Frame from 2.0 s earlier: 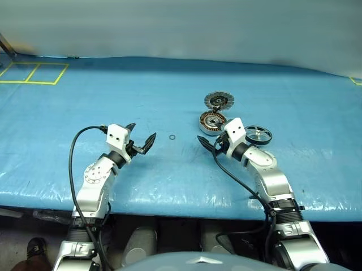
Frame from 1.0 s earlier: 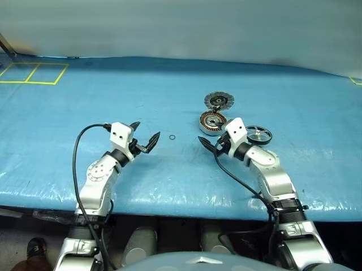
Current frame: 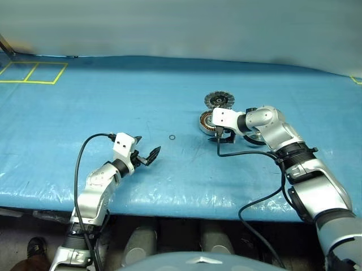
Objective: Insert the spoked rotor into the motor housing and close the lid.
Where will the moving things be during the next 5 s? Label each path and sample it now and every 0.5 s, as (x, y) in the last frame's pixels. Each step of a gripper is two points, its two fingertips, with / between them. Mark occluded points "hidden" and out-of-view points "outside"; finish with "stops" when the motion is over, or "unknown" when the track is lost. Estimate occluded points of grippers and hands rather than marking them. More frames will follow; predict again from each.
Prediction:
motor housing with copper coils: (213, 123) (213, 123) (212, 123) (198, 142) (191, 147) (186, 152) stops
round silver motor lid: (219, 100) (219, 100) (218, 100) (205, 118) (198, 125) (190, 128) (189, 129) stops
small dark ring washer: (172, 137) (172, 137) (172, 137) (172, 137) (173, 137) (174, 137) (174, 137) (173, 137) (173, 136) (170, 135) (157, 134)
left gripper: (142, 136)/(161, 146) (140, 136)/(159, 146) (137, 137)/(157, 146) (135, 135)/(154, 145) (135, 131)/(155, 141) (136, 125)/(155, 136) (145, 122)/(161, 136) (154, 123)/(169, 138) (163, 123)/(175, 138) (166, 129)/(171, 136) (157, 132)/(158, 134)
right gripper: (208, 139)/(215, 118) (209, 140)/(215, 118) (210, 134)/(214, 120) (196, 155)/(196, 139) (184, 161)/(187, 141) (171, 165)/(177, 139) (180, 163)/(189, 139) (191, 160)/(202, 139) (200, 158)/(213, 141) (197, 158)/(211, 140) (195, 159)/(209, 142)

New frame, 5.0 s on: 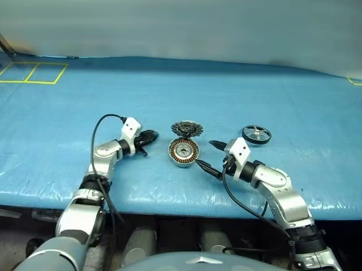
small dark ring washer: (157, 134) (167, 148) (181, 148) (186, 149) stops
left gripper: (157, 132)/(158, 134) (166, 144)/(168, 150) (179, 144)/(182, 151) (184, 145)/(188, 151) (184, 140)/(189, 155) (184, 143)/(186, 149) (183, 145)/(184, 148) (178, 145)/(179, 147) (169, 147)/(170, 149) (158, 151)/(159, 152) (157, 149)/(158, 151)
right gripper: (195, 159)/(209, 142) (192, 166)/(204, 148) (192, 169)/(204, 151) (192, 171)/(204, 152) (192, 171)/(204, 152) (192, 171)/(204, 152) (195, 165)/(208, 147) (202, 152)/(216, 134) (223, 136)/(239, 119) (252, 132)/(263, 124) (259, 137)/(268, 131)

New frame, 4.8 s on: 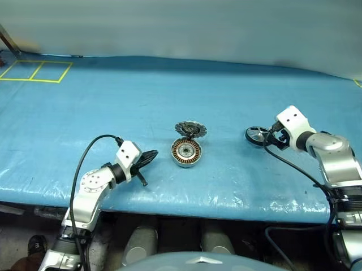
spoked rotor with black rim: (260, 136) (260, 138) (259, 139) (259, 139) (254, 141) (242, 141) (230, 147) (208, 152) (195, 150) (194, 148) (193, 147)
right gripper: (261, 133)/(270, 128) (257, 142)/(266, 134) (256, 142)/(264, 135) (254, 143)/(261, 135) (250, 144)/(257, 137) (239, 145)/(246, 137) (229, 152)/(234, 143) (210, 158)/(213, 146) (198, 157)/(200, 144) (197, 155)/(200, 141) (196, 153)/(199, 139)

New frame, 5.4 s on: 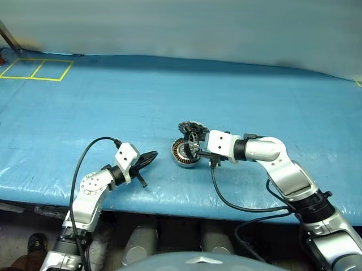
spoked rotor with black rim: (192, 146) (193, 147) (195, 147) (193, 148) (189, 149) (186, 149) stops
right gripper: (196, 152)/(199, 138) (195, 155)/(199, 135) (195, 159)/(200, 132) (193, 157)/(197, 134) (188, 153)/(191, 138) (183, 150)/(186, 143) (180, 148)/(182, 145) stops

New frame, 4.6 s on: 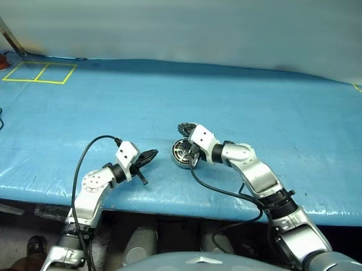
round silver motor lid: (193, 130) (193, 131) (193, 131) (193, 132) (192, 131) (187, 138) (183, 150) stops
right gripper: (179, 146)/(180, 144) (180, 148)/(181, 146) (189, 147)/(190, 145) (197, 147)/(198, 145) (204, 134)/(205, 132) (197, 129)/(198, 127) (183, 148)/(184, 145) (179, 149)/(184, 140) (174, 156)/(184, 140) stops

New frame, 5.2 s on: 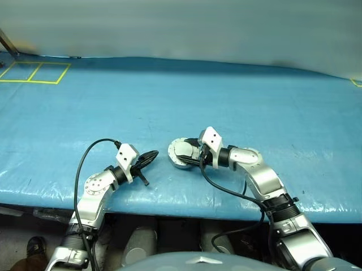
motor housing with copper coils: (184, 154) (183, 154) (183, 154) (184, 154) (185, 154) (185, 154) (185, 154) (184, 155) (183, 156) (179, 158) (175, 159)
round silver motor lid: (183, 151) (182, 151) (183, 151) (183, 151) (184, 151) (185, 151) (185, 151) (183, 152) (182, 153) (179, 155) (175, 156)
left gripper: (157, 151)/(159, 152) (158, 150)/(160, 152) (168, 147)/(170, 149) (170, 150)/(171, 152) (171, 150)/(172, 152) (171, 151)/(173, 152) (172, 150)/(174, 152) (172, 151)/(174, 152) (171, 150)/(173, 152) (168, 147)/(170, 149) (166, 146)/(167, 148)
right gripper: (176, 156)/(184, 140) (174, 156)/(183, 140) (174, 156)/(183, 140) (175, 156)/(184, 140) (186, 149)/(197, 139) (191, 148)/(203, 144) (189, 147)/(193, 146) (193, 146)/(196, 146) (193, 150)/(196, 150) (190, 156)/(193, 156) (187, 158)/(189, 159)

